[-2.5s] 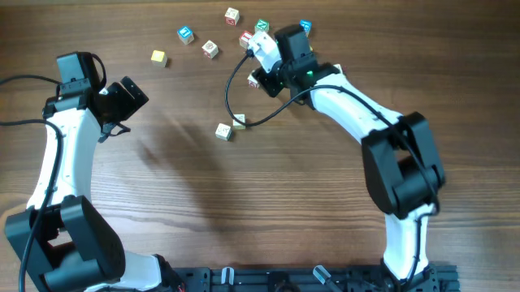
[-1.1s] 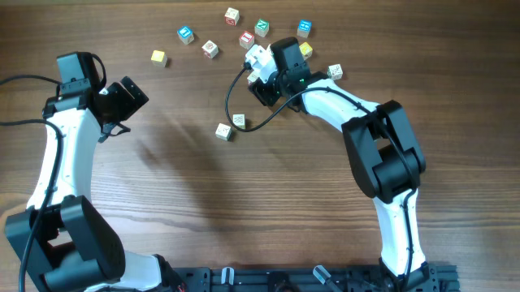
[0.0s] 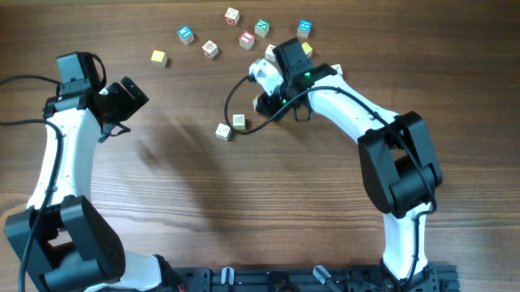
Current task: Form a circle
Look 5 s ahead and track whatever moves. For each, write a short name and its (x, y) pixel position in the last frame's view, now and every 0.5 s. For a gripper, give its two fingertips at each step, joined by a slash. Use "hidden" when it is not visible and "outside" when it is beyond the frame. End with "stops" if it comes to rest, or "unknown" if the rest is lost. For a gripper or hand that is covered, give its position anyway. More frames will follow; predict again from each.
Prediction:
white block with red markings: (260, 103) (257, 137) (253, 142) (253, 137) (253, 135) (253, 135) hidden hidden hidden hidden hidden
robot's right gripper: (259, 110)/(264, 104) (257, 140)/(263, 135) (253, 145)/(258, 138) (253, 136)/(258, 129) (253, 137)/(259, 130) (255, 143)/(265, 134) (255, 140)/(263, 132) (255, 139)/(263, 132) (248, 145)/(256, 138) (252, 139)/(259, 131) (253, 140)/(260, 131)

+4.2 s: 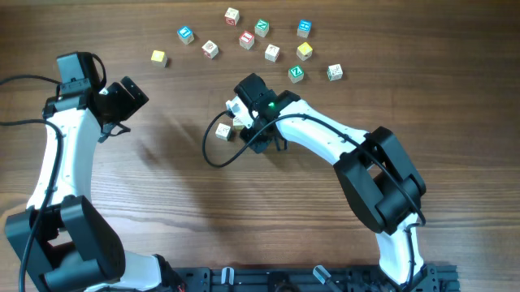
green letter Z block: (296, 74) (296, 74) (296, 74) hidden hidden hidden hidden hidden hidden hidden (227, 169)
robot's right gripper: (250, 142)/(257, 133) (253, 140)/(260, 131) (252, 140)/(260, 130) (240, 134)/(255, 115) (291, 65)/(326, 57) (288, 69)/(321, 64) (302, 76)/(310, 75) (269, 129)/(278, 127) (228, 164)/(237, 160) (224, 169)/(243, 158) (268, 116)/(296, 109)

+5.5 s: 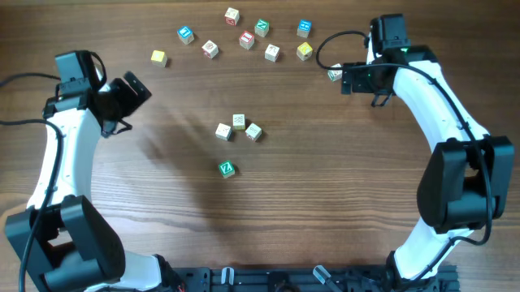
green letter Z block: (227, 169) (229, 170) (231, 170) (232, 171) hidden hidden hidden hidden hidden (232, 153) (232, 153)
robot's left gripper: (119, 118)/(147, 92) (194, 140)/(202, 136) (220, 166)/(237, 163) (228, 171)/(245, 170) (228, 171)/(238, 171) (224, 157)/(237, 160) (226, 152)/(238, 155) (226, 152)/(239, 155) (218, 117)/(243, 120) (146, 112)/(172, 98) (143, 121)/(169, 105)
robot's right gripper: (347, 83)/(385, 84) (346, 83)/(384, 84) (346, 83)/(384, 84) (346, 83)/(384, 84) (346, 83)/(384, 84) (346, 83)/(384, 84) (346, 83)/(384, 84) (346, 83)/(384, 84) (346, 83)/(384, 84) (335, 65)/(372, 68) (327, 56)/(361, 60)

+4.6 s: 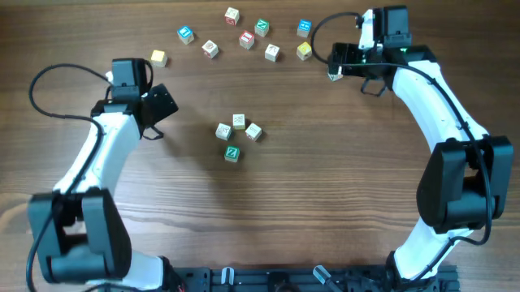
white block with green side: (336, 72) hidden hidden hidden hidden hidden hidden hidden hidden hidden (262, 160)
robot's right gripper: (329, 59)/(362, 62) (325, 63)/(358, 65) (291, 88)/(320, 85) (320, 84)/(351, 80) (325, 71)/(334, 69) (307, 96)/(316, 92) (268, 173)/(275, 167) (258, 160)/(264, 153) (252, 160)/(265, 144) (261, 157)/(266, 152) (271, 167)/(271, 167)

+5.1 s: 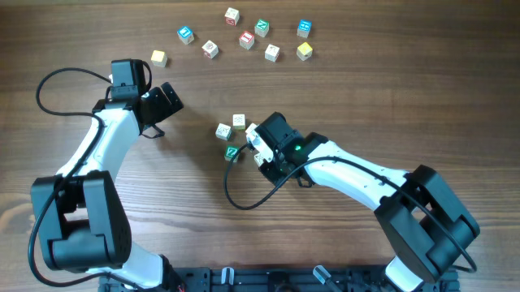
white block with green side: (262, 160) (258, 156) (255, 152) stops
robot's left gripper: (143, 120)/(174, 101) (143, 120)/(174, 101) (143, 120)/(174, 101) (143, 120)/(174, 101) (143, 120)/(174, 101) (143, 120)/(174, 101) (148, 117)/(172, 102) (174, 111)/(174, 111) (203, 114)/(204, 114) (209, 112)/(209, 112) (210, 117)/(210, 117)
robot's right gripper: (272, 166)/(272, 165) (272, 168)/(272, 168) (262, 156)/(262, 156) (261, 155)/(261, 154) (260, 154)/(261, 154) (263, 157)/(263, 157) (259, 152)/(259, 152) (286, 108)/(289, 106) (365, 82)/(402, 84) stops

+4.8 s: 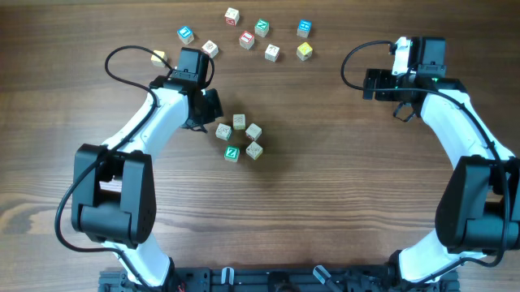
robot's left gripper: (209, 115)/(209, 115) (211, 121)/(211, 121) (216, 125)/(218, 124) (213, 125)/(213, 125) (210, 153)/(227, 151) (222, 156)/(237, 156) (222, 152)/(235, 152) (222, 151)/(235, 152) (221, 150)/(237, 151) (219, 148)/(234, 149) (246, 150)/(246, 150)

